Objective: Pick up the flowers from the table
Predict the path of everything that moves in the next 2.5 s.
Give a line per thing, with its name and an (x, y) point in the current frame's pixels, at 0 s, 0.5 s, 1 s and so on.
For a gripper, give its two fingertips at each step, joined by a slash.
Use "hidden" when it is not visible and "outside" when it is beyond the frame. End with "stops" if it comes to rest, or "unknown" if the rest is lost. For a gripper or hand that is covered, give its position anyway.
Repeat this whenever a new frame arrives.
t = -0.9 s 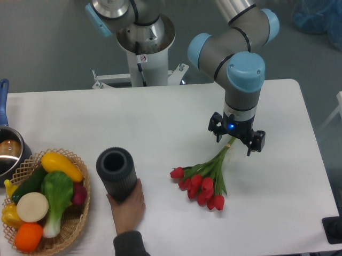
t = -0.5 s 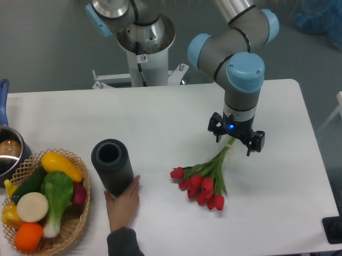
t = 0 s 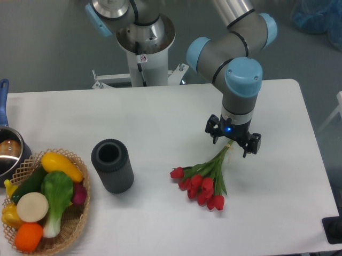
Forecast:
bunch of red tulips: (207, 177) (207, 177) (206, 176) (206, 176) (213, 177) (235, 174)
gripper: (244, 154)/(217, 142) (232, 161)/(207, 148) (221, 172)/(197, 158) (216, 174)/(199, 164) (214, 169)/(214, 169) (239, 166)/(238, 166)

